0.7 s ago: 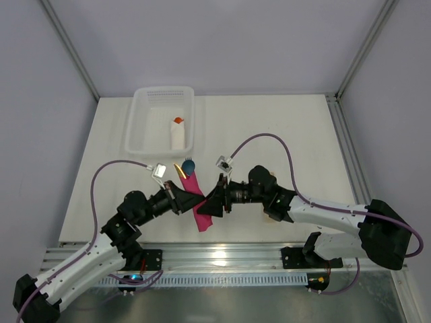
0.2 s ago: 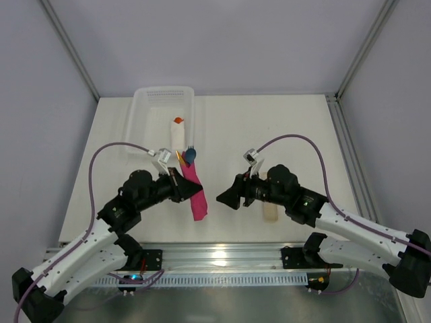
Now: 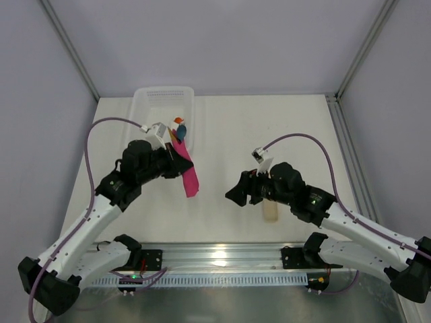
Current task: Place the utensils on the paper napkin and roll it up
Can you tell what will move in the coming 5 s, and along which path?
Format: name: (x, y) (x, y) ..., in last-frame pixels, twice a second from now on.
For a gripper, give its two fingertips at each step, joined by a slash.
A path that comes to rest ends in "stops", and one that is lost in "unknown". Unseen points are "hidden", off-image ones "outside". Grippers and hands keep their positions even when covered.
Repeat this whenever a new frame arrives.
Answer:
pink napkin roll with utensils: (185, 161) (155, 130) (139, 112) (155, 125) (163, 130) (164, 131) (165, 132) (164, 133) (162, 132) (157, 131) (155, 131)
robot's left gripper: (191, 164)/(192, 164) (154, 112)/(154, 111) (143, 111)/(144, 111) (160, 128)/(160, 128) (167, 138)/(168, 138) (169, 138)/(169, 138) (166, 139)/(169, 138) (166, 139)/(171, 137) (161, 138)/(169, 135) (154, 136)/(165, 133) (149, 132)/(160, 128)
robot's right gripper: (226, 194)/(238, 189) (235, 200)/(248, 195) (242, 178)/(257, 176) (252, 171)/(268, 170) stops

